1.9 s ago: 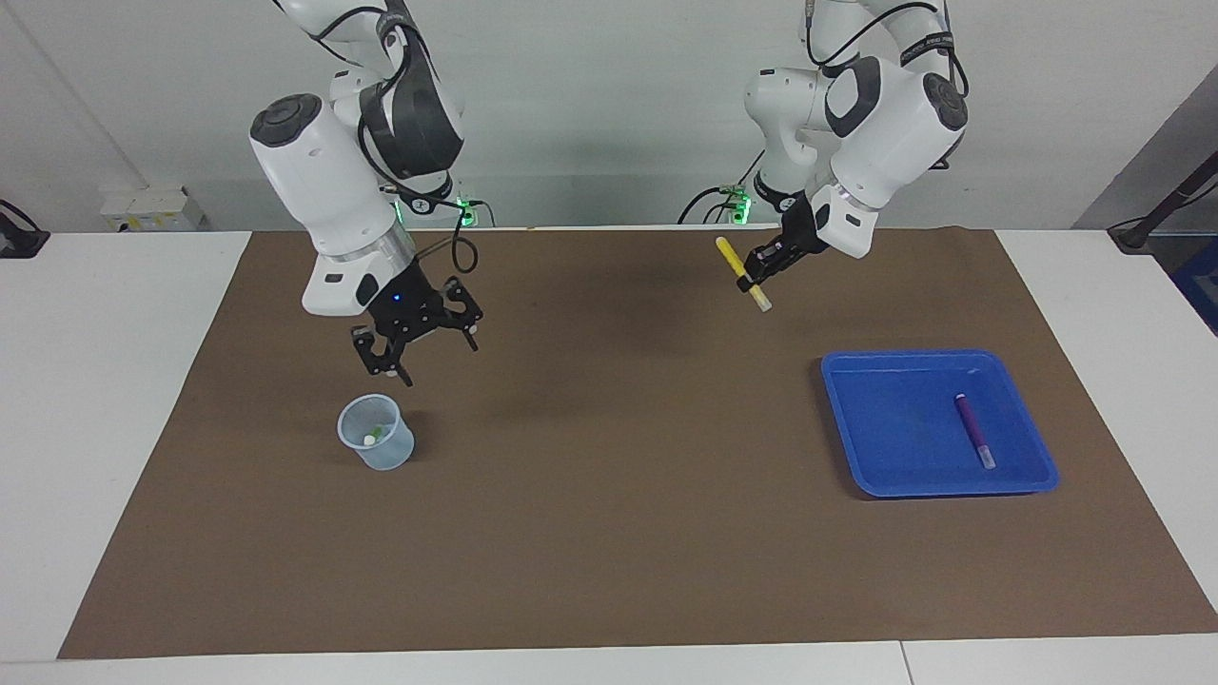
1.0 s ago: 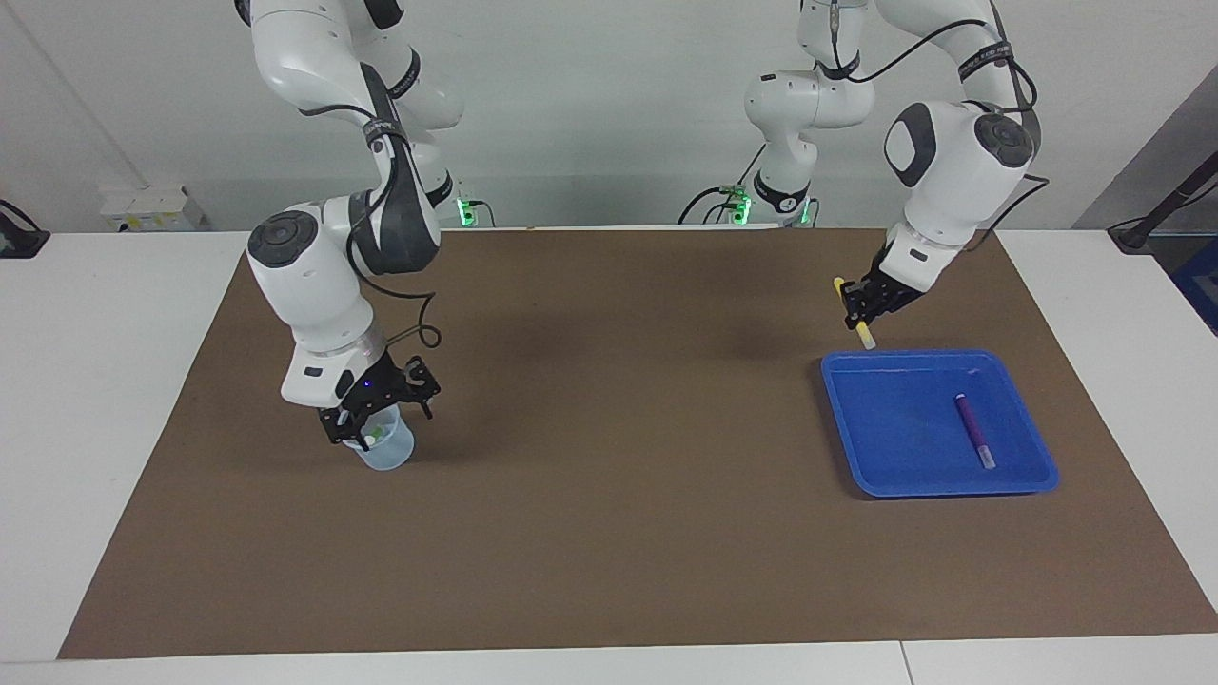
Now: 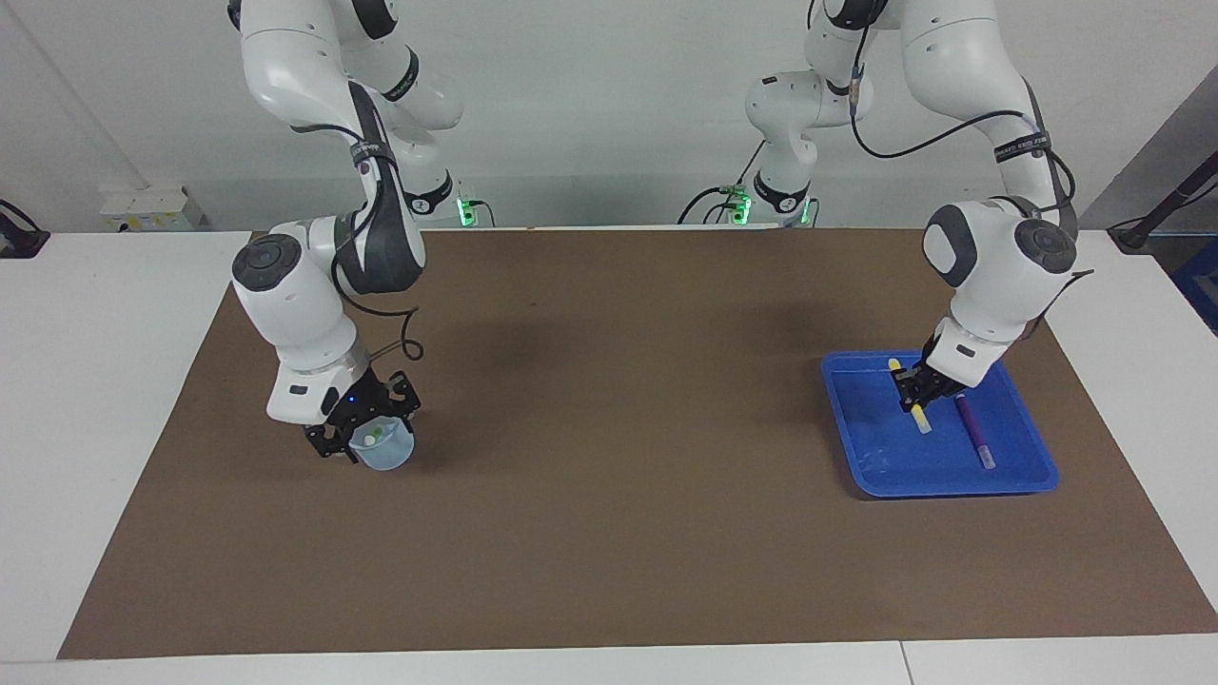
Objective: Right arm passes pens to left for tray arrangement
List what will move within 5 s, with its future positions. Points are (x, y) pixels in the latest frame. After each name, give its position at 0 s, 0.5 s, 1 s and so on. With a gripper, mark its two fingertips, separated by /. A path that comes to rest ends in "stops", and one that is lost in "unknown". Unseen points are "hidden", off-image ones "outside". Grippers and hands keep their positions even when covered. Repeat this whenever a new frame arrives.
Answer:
yellow pen: (910, 396) (928, 411) (925, 414) (933, 419) (931, 419) (931, 421) (935, 421) stops
green pen: (377, 436) (377, 436) (377, 436) (377, 436) (377, 435) (377, 431) (377, 398) (383, 362) (443, 299) (508, 278) (596, 254)
robot's left gripper: (910, 409)/(919, 408) (928, 423)/(937, 422) (925, 428)/(935, 427) (934, 432)/(943, 431) (930, 432)/(939, 432) (928, 432)/(942, 432) (926, 432)/(945, 431) (914, 429)/(963, 427) (914, 429)/(963, 426) (912, 426)/(963, 424) (914, 419)/(963, 414)
robot's right gripper: (357, 459)/(407, 432) (359, 459)/(396, 437) (360, 458)/(390, 440) (365, 454)/(386, 443) (369, 448)/(379, 442) (372, 437)/(383, 431) (376, 409)/(387, 402) (392, 350)/(404, 343) (438, 304)/(450, 298) (491, 283)/(504, 279) (580, 257)/(592, 255)

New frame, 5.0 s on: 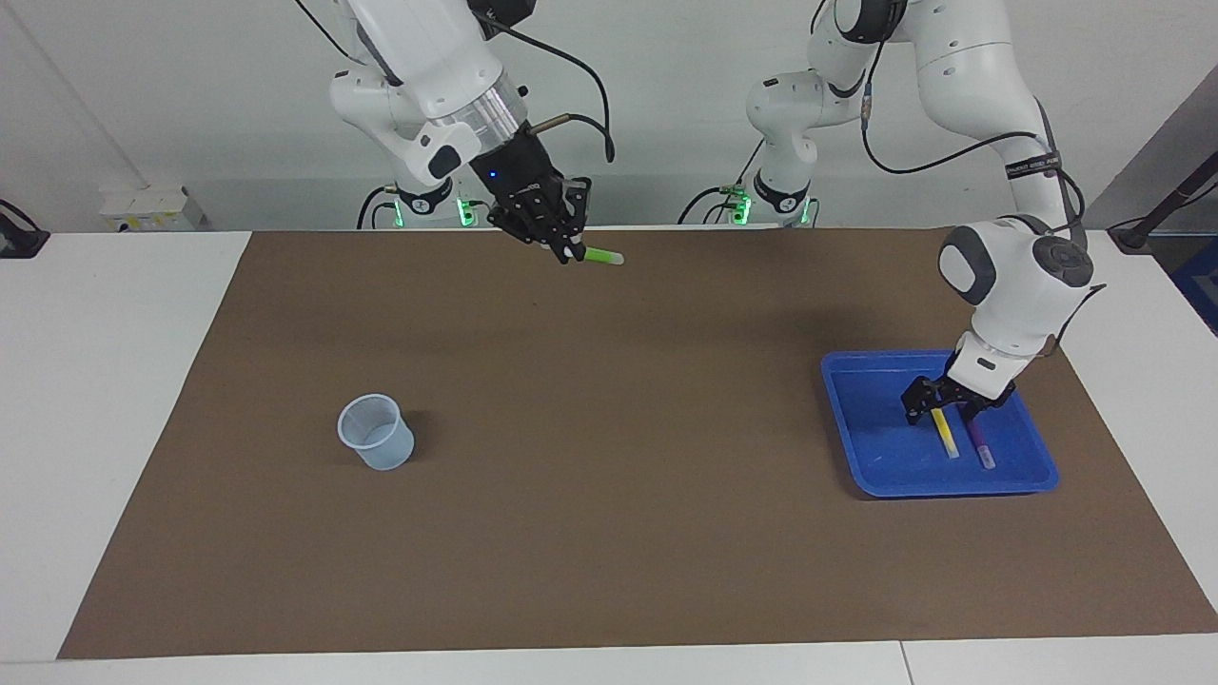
green pen: (594, 255) (663, 240) (686, 236) (698, 232) (714, 248) (706, 261) (704, 272) stops
robot's left gripper: (914, 419)/(964, 415) (883, 395)/(918, 377) (880, 372)/(895, 340) (875, 337)/(868, 291) (826, 302)/(808, 250) (792, 312)/(765, 260) (754, 314)/(727, 263) (723, 309)/(700, 260) (706, 303)/(690, 266) (709, 298)/(699, 275) (701, 288)/(696, 277)
robot's right gripper: (578, 258)/(590, 256) (628, 245)/(637, 244) (651, 241)/(660, 240) (663, 237)/(672, 236) (677, 251)/(685, 249) (669, 268)/(677, 265) (666, 273)/(675, 270) stops

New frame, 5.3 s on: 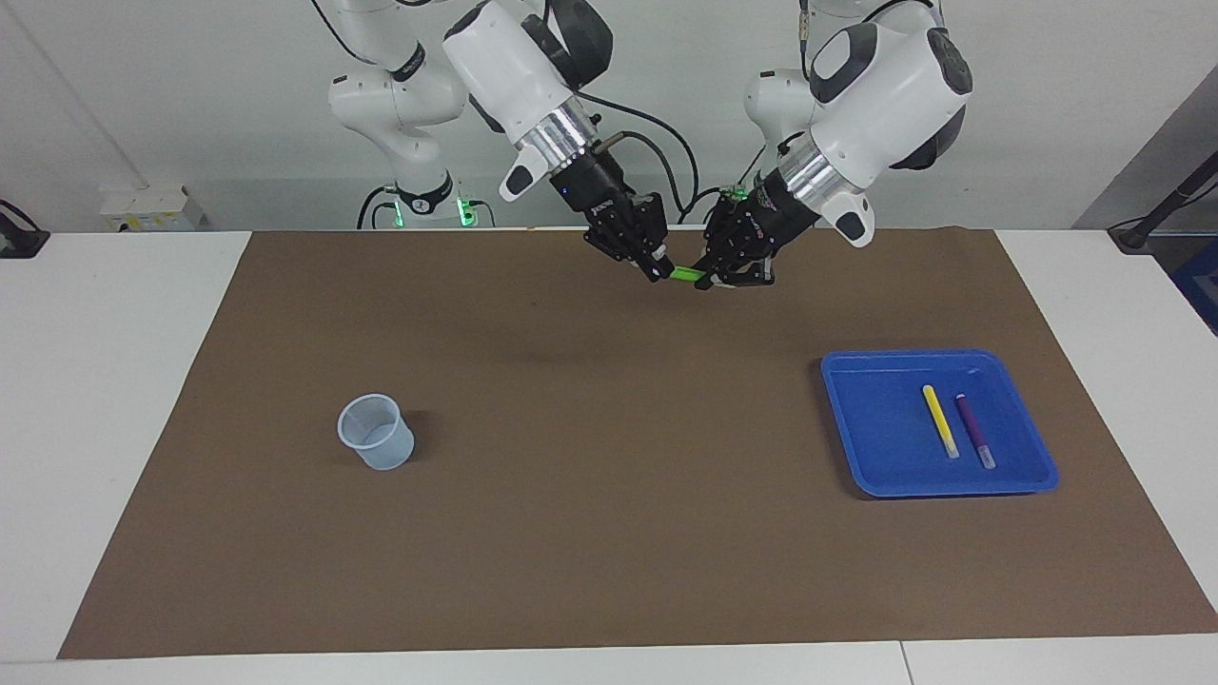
green pen: (698, 278) (710, 270) (720, 263) (750, 268) (814, 290) (849, 320) (879, 361) (895, 398) (893, 415) (887, 419) (883, 417)
robot's left gripper: (701, 288)/(697, 277) (727, 291)/(725, 281) (719, 275)/(722, 267) (748, 279)/(754, 273) (812, 296)/(821, 293) (852, 339)/(862, 337) (878, 368)/(888, 366) (896, 405)/(907, 404) (890, 424)/(901, 424) (883, 426)/(893, 426) (877, 424)/(887, 423)
robot's right gripper: (660, 278)/(670, 275) (629, 277)/(676, 262) (544, 293)/(602, 271) (504, 277)/(567, 257) (419, 276)/(487, 258) (366, 286)/(438, 270) (336, 314)/(409, 299) (333, 306)/(406, 291) (347, 297)/(418, 287) (275, 298)/(348, 291) (259, 289)/(334, 282)

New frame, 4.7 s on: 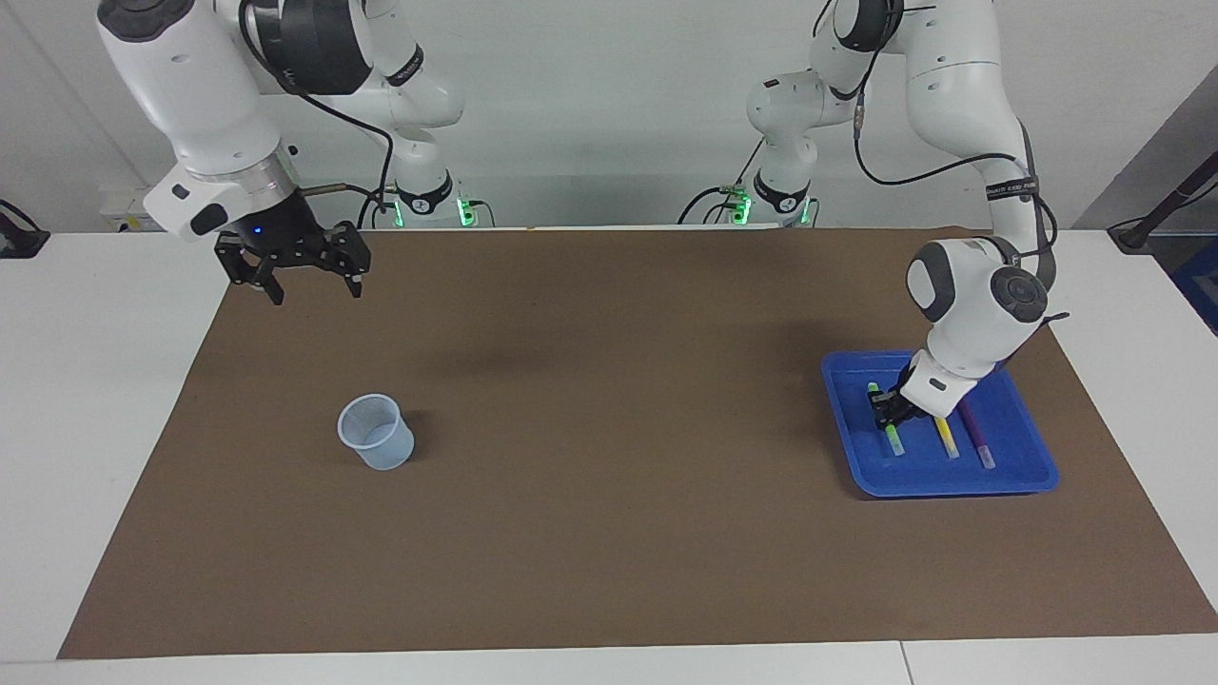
robot's left gripper: (880, 425)/(889, 424) (877, 424)/(887, 424) (877, 424)/(887, 424) (876, 424)/(888, 423) (864, 423)/(903, 420) (864, 423)/(905, 420) (871, 421)/(921, 418) (884, 399)/(938, 397) (917, 346)/(977, 343) (932, 276)/(996, 272) (909, 244)/(974, 242)
robot's right gripper: (260, 292)/(334, 285) (258, 286)/(333, 278) (254, 285)/(329, 277) (263, 279)/(339, 271) (265, 273)/(340, 264) (269, 273)/(343, 264) stops

